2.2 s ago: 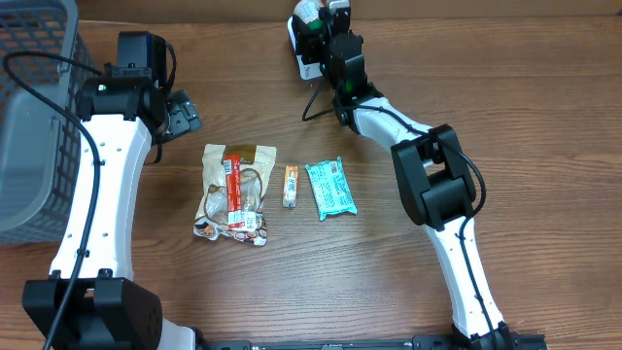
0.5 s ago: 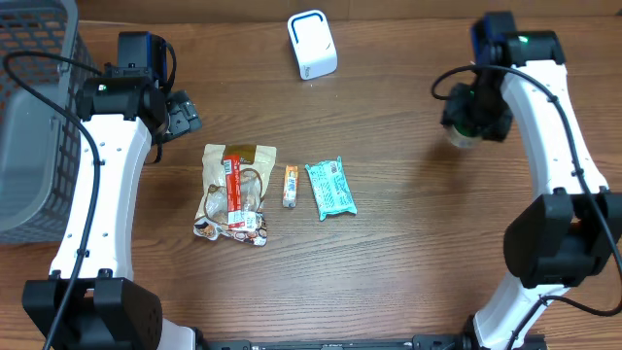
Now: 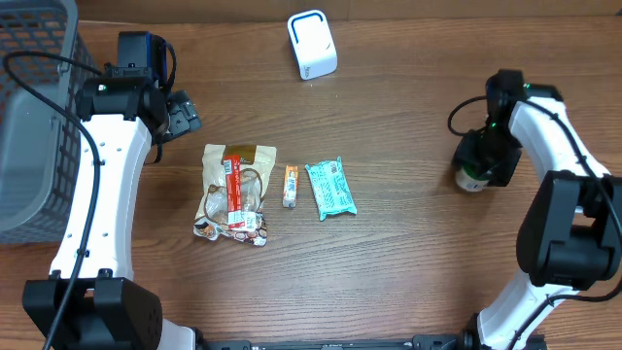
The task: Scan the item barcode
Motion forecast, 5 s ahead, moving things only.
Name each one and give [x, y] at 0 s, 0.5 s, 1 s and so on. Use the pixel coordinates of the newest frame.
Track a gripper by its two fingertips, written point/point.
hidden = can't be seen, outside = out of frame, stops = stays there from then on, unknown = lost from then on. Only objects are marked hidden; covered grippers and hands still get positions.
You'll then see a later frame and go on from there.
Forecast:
teal packet: [330, 189] [330, 189] [331, 189] [331, 189] [337, 188] [347, 187] [354, 186] [354, 186] [360, 184] [363, 181] [366, 178]
robot's right gripper: [459, 169]/[486, 182] [458, 152]/[504, 170] [407, 145]/[424, 149] [347, 196]/[365, 195] [357, 207]/[377, 205] [378, 171]/[406, 170] [369, 191]/[389, 196] [367, 194]/[372, 196] [379, 190]/[379, 191] [382, 184]/[383, 184] [382, 184]/[383, 184]

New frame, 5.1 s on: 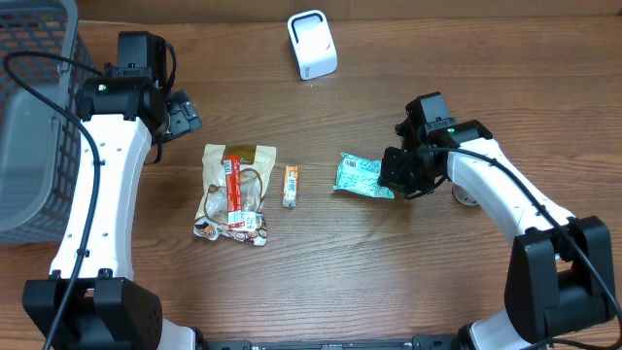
teal packet: [366, 177] [365, 150] [366, 44] hidden hidden [327, 19] [319, 28] [326, 40] [370, 96] [413, 151] [424, 168]
robot's right gripper: [382, 183]/[383, 183] [385, 158]/[385, 158] [401, 36]/[401, 36] outside [353, 3]/[353, 3] [337, 25]/[337, 25] [328, 42]/[328, 42] [330, 40]/[330, 40] [361, 12]/[361, 12] [430, 151]/[430, 151] [422, 161]/[456, 161]

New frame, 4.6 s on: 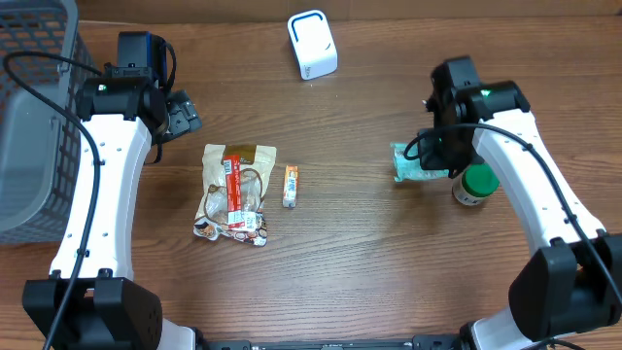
robot's right gripper: [435, 162]/[435, 162] [420, 161]/[458, 162] [383, 151]/[419, 177] [376, 151]/[410, 179] [381, 150]/[416, 177] [359, 153]/[395, 174] [351, 158]/[389, 173] [306, 165]/[349, 166] [304, 163]/[348, 161] [276, 178]/[317, 174] [280, 183]/[320, 179]

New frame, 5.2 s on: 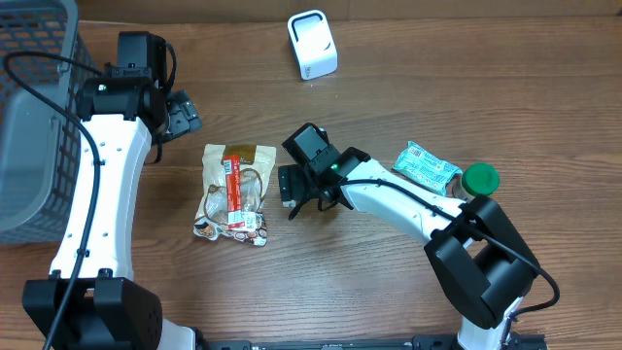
small orange and white pack: [290, 186] hidden hidden [314, 181] [313, 181] [313, 181] [313, 181] [314, 181] stops
robot's right gripper: [285, 186]/[324, 182] [312, 178]/[352, 179] [305, 168]/[343, 171] [306, 171]/[306, 171] [319, 178]/[319, 178] [312, 167]/[312, 167] [301, 171]/[301, 171] [302, 176]/[302, 176] [325, 178]/[326, 178] [316, 172]/[333, 172] [311, 173]/[327, 173]

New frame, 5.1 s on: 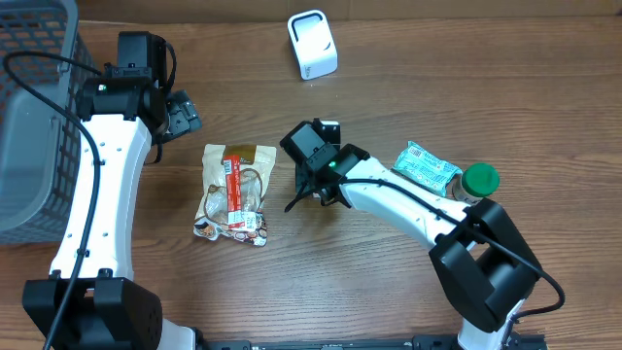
robot's right gripper: [309, 174]/[324, 174] [304, 178]/[317, 177] [323, 185]/[337, 184] [318, 177]/[334, 176] [311, 178]/[339, 175] [319, 188]/[349, 182] [335, 181]/[361, 174] [329, 178]/[346, 171] [330, 181]/[343, 175] [333, 185]/[347, 179] [332, 187]/[346, 181]

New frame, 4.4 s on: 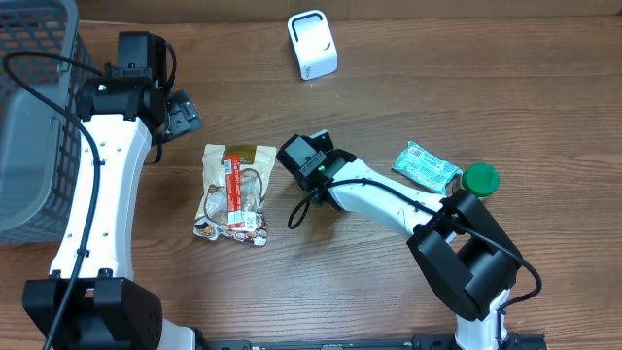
small orange and white pack: hidden hidden hidden hidden hidden [332, 1] [305, 11] [313, 27] [312, 26] [310, 21] [339, 48]
robot's right gripper: [332, 184]/[346, 177] [332, 187]/[346, 180] [332, 191]/[349, 183] [346, 181]/[346, 181] [317, 105]/[317, 105] outside [313, 7]/[313, 7] [318, 26]/[318, 26] [319, 24]/[319, 24] [313, 22]/[313, 22] [337, 50]/[337, 50]

